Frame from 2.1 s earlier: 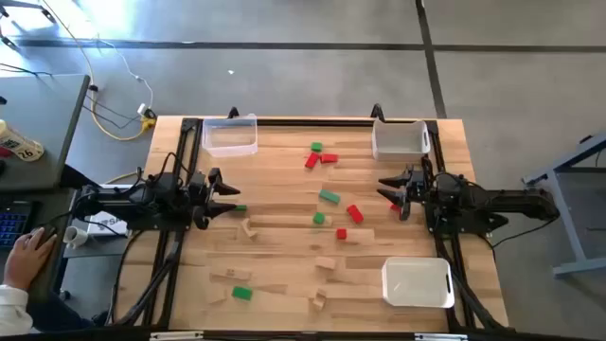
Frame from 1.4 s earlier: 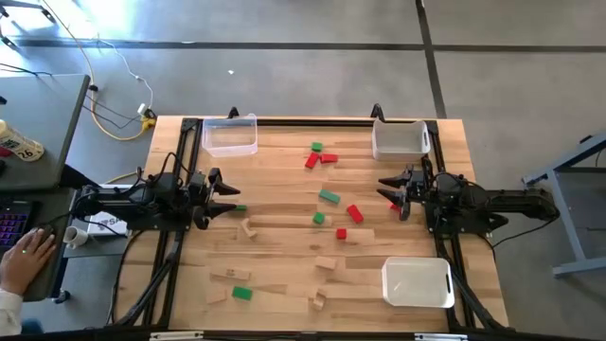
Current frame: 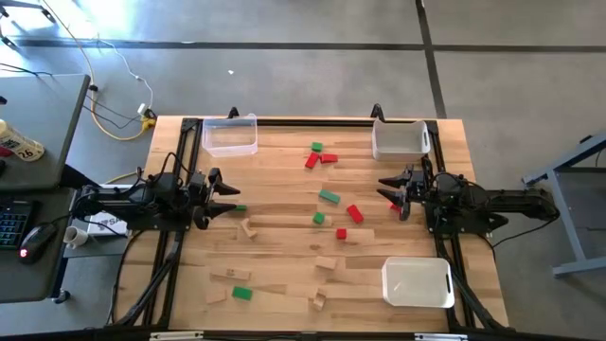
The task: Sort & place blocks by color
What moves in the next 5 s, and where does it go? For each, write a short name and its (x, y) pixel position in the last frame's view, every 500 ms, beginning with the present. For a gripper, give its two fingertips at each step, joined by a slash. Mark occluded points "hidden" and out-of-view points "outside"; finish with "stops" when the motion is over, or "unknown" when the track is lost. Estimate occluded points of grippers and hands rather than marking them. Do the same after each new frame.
robot's right gripper: (376, 190)/(378, 182) (376, 190)/(378, 182) (376, 190)/(378, 182) (376, 190)/(378, 182) (376, 190)/(378, 182) (376, 190)/(378, 182) (376, 190)/(378, 182) (377, 189)/(378, 181) (384, 177)/(386, 169) (381, 170)/(385, 163) (376, 186)/(381, 180)

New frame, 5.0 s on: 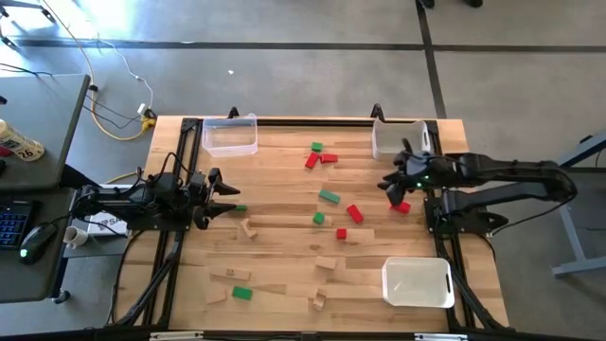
red rectangular block: (401, 206) (401, 206) (401, 206) (401, 206) (401, 206) (401, 206) (401, 206) (401, 206) (399, 206) (383, 204) (374, 197)
robot's right gripper: (377, 186)/(382, 180) (367, 197)/(374, 188) (378, 203)/(386, 193) (386, 207)/(393, 196) (393, 210)/(399, 198) (394, 208)/(401, 197) (397, 208)/(403, 197) (402, 212)/(407, 203) (401, 211)/(405, 206) (381, 210)/(385, 205) (368, 190)/(373, 187)

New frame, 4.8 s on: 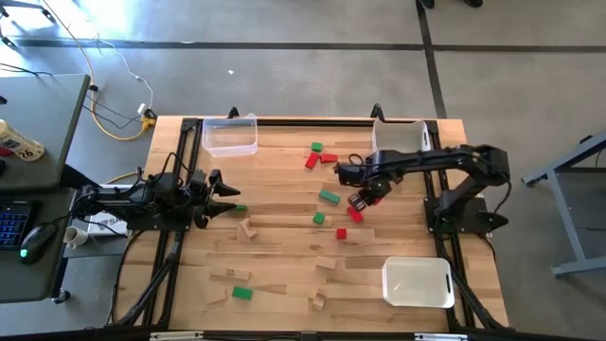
red rectangular block: (374, 197) hidden (384, 121) (388, 132) (389, 140) (390, 143) (390, 144) (390, 144) (390, 144) hidden hidden
robot's left gripper: (241, 195)/(237, 206) (241, 187)/(239, 196) (237, 173)/(238, 181) (236, 170)/(238, 178) (236, 170)/(237, 175) (230, 161)/(230, 167) (231, 165)/(233, 174) (234, 177)/(237, 189) (237, 192)/(238, 204) (241, 198)/(242, 210) (238, 200)/(241, 212)
robot's right gripper: (370, 199)/(375, 196) (371, 165)/(377, 163) (384, 129)/(390, 127) (385, 137)/(390, 135) (385, 145)/(392, 143) (383, 146)/(392, 143) (384, 138)/(394, 136) (375, 140)/(385, 138) (363, 155)/(373, 152) (358, 164)/(368, 161) (358, 166)/(367, 162)

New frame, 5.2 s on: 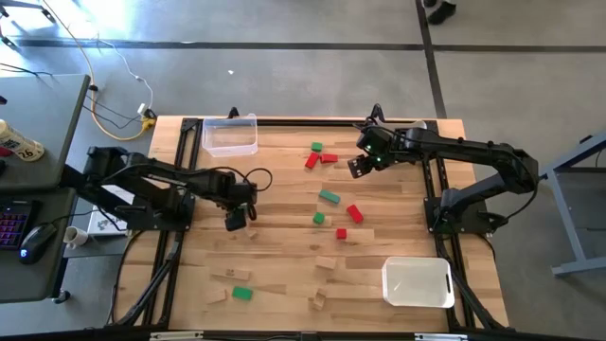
robot's left gripper: (237, 200)/(240, 211) (235, 205)/(237, 214) (238, 199)/(239, 201) (244, 151)/(245, 152) (233, 123)/(234, 123) (235, 132)/(236, 133) (235, 134)/(240, 137) (243, 125)/(250, 129) (255, 135)/(259, 141) (258, 153)/(262, 160) (249, 172)/(253, 179)
robot's right gripper: (358, 166)/(367, 162) (357, 167)/(366, 163) (347, 173)/(355, 168) (343, 187)/(351, 182) (341, 193)/(349, 188) (340, 200)/(348, 194) (333, 206)/(341, 200) (322, 203)/(328, 196) (312, 197)/(315, 188) (312, 202)/(315, 192) (308, 233)/(312, 224)

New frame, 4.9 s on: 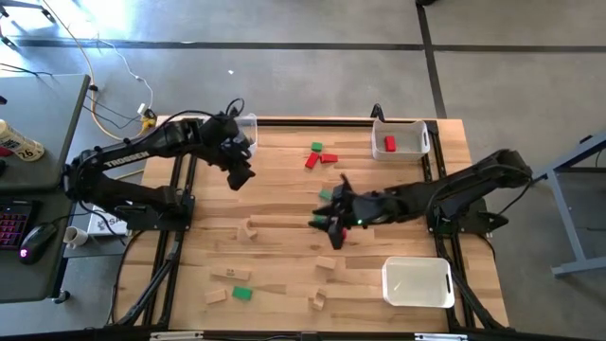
plain wooden block: (326, 262) (326, 262) (326, 262) (326, 262) (326, 262) (329, 261) hidden hidden hidden (400, 260) hidden
robot's left gripper: (250, 168)/(254, 175) (249, 184)/(253, 190) (248, 191)/(254, 197) (248, 192)/(254, 198) (248, 189)/(254, 195) (248, 180)/(254, 186) (248, 165)/(254, 173) (251, 149)/(257, 158) (253, 136)/(258, 144) (250, 131)/(256, 140) (250, 131)/(256, 140)
robot's right gripper: (309, 224)/(312, 215) (319, 259)/(320, 247) (327, 267)/(328, 252) (329, 271)/(330, 256) (328, 267)/(330, 258) (333, 263)/(333, 257) (344, 238)/(347, 233) (365, 232)/(369, 228) (389, 254)/(393, 250) (409, 278)/(414, 274) (408, 283)/(413, 279)

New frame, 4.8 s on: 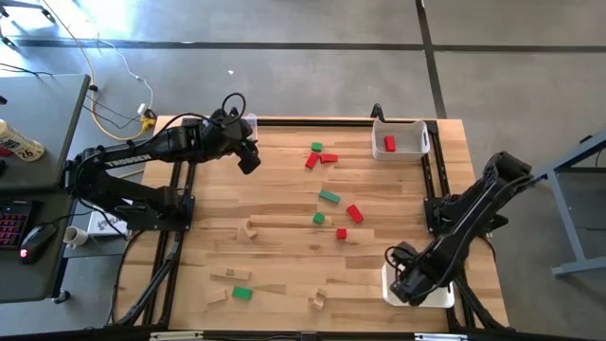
robot's left gripper: (250, 131)/(256, 140) (250, 131)/(256, 140) (250, 131)/(256, 140) (251, 131)/(257, 139) (257, 136)/(262, 145) (255, 143)/(260, 152) (250, 136)/(255, 144) (246, 132)/(253, 139) stops
robot's right gripper: (408, 281)/(413, 277) (409, 289)/(416, 282) (402, 292)/(411, 283) (374, 266)/(385, 258) (350, 225)/(360, 216) (331, 182)/(339, 172) (322, 140)/(330, 130) (323, 113)/(330, 103) (321, 116)/(327, 105) (324, 144)/(327, 133) (326, 161)/(325, 149)

